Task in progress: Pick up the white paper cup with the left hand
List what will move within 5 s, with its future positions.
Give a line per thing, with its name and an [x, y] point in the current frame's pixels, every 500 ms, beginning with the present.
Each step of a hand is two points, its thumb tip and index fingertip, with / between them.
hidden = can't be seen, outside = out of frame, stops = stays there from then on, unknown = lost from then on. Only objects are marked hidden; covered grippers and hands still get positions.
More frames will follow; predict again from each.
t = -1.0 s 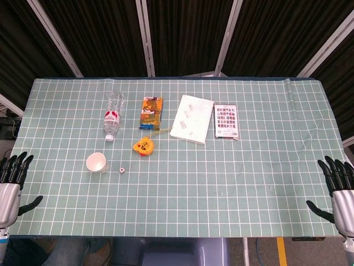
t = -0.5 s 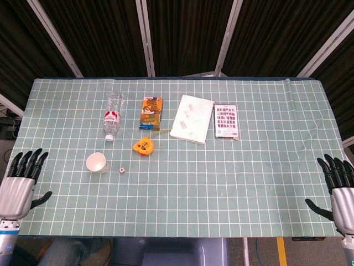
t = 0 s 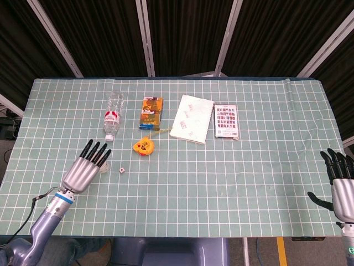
white paper cup: [97, 163] [97, 163] [95, 164] [97, 163] [92, 161] [93, 158] [92, 158] [89, 161] [96, 161] [116, 161] [124, 164]
left robot hand: [103, 168]/[110, 150] [108, 170]/[118, 152] [103, 171]/[111, 163] [97, 170]/[96, 156] [90, 169]/[93, 147] [87, 170]/[99, 137] [95, 169]/[107, 147] [95, 169]/[105, 155] [100, 168]/[107, 152] [117, 166]/[116, 150] [125, 168]/[122, 153]
right robot hand: [309, 193]/[321, 152] [313, 192]/[328, 151] [314, 192]/[329, 152] [311, 193]/[325, 152] [311, 192]/[325, 151] [312, 192]/[327, 151] stops

